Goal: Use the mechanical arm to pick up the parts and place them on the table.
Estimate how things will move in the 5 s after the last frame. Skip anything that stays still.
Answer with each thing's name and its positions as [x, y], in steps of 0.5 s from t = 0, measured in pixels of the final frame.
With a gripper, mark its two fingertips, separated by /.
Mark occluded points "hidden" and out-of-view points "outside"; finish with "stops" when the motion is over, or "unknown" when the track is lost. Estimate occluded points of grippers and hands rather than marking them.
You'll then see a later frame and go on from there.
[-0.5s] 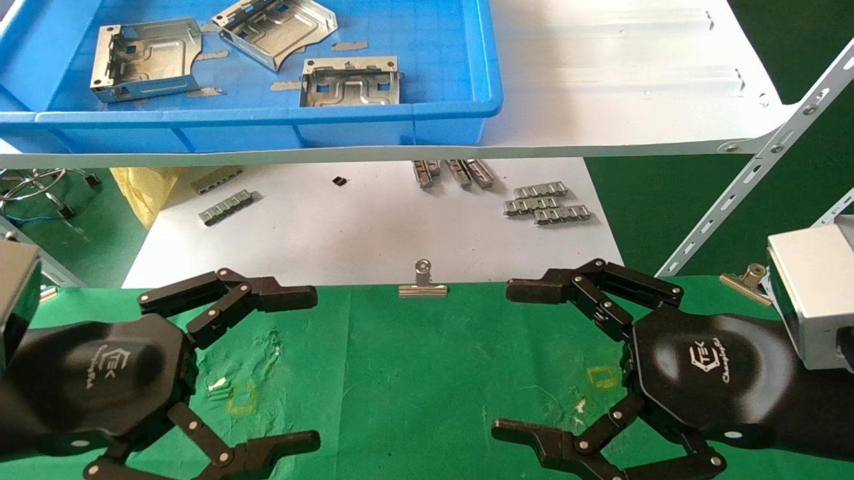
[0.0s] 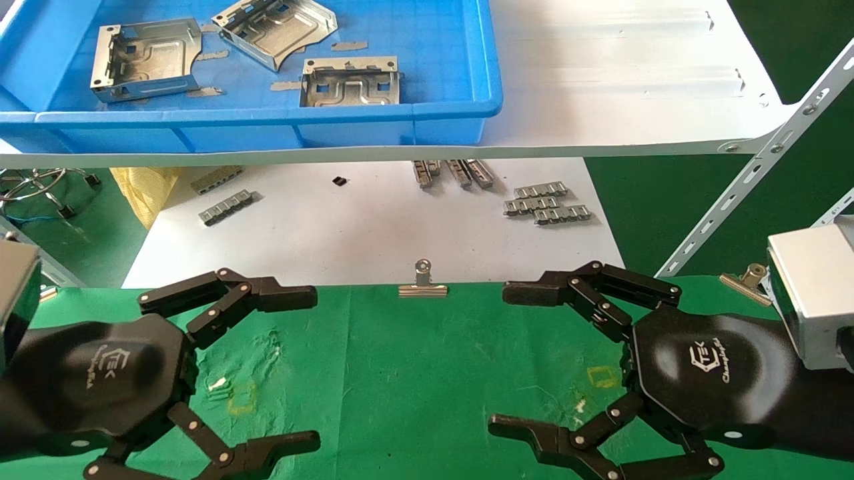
robot's left gripper: [315, 423]/[312, 304] [315, 423]/[312, 304] [315, 423]/[312, 304] [315, 423]/[312, 304] [315, 423]/[312, 304] [318, 414]/[314, 295] [361, 174]/[335, 92] outside outside outside outside
robot's right gripper: [500, 429]/[503, 295] [497, 424]/[501, 298] [502, 432]/[505, 293] [499, 428]/[503, 296] [487, 406]/[491, 310] [478, 373]/[480, 335] [477, 358]/[477, 349] [477, 357]/[477, 350] [477, 357]/[477, 350] [477, 369]/[479, 338] [484, 400]/[489, 314]

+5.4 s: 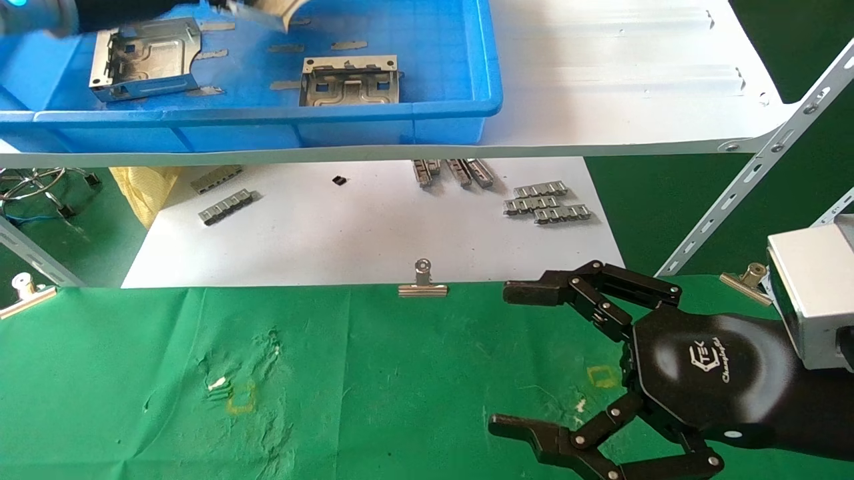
silver metal bracket: [264, 1] [318, 23] [275, 140] [232, 336] [232, 388] stops
robot's left gripper: outside outside [258, 107]/[254, 94] [243, 297]/[242, 287] [244, 346]/[245, 338] [248, 349]/[249, 335] [244, 358]/[242, 321] [251, 364]/[246, 306] [275, 354]/[265, 285] [295, 352]/[283, 274] [309, 376]/[300, 281]

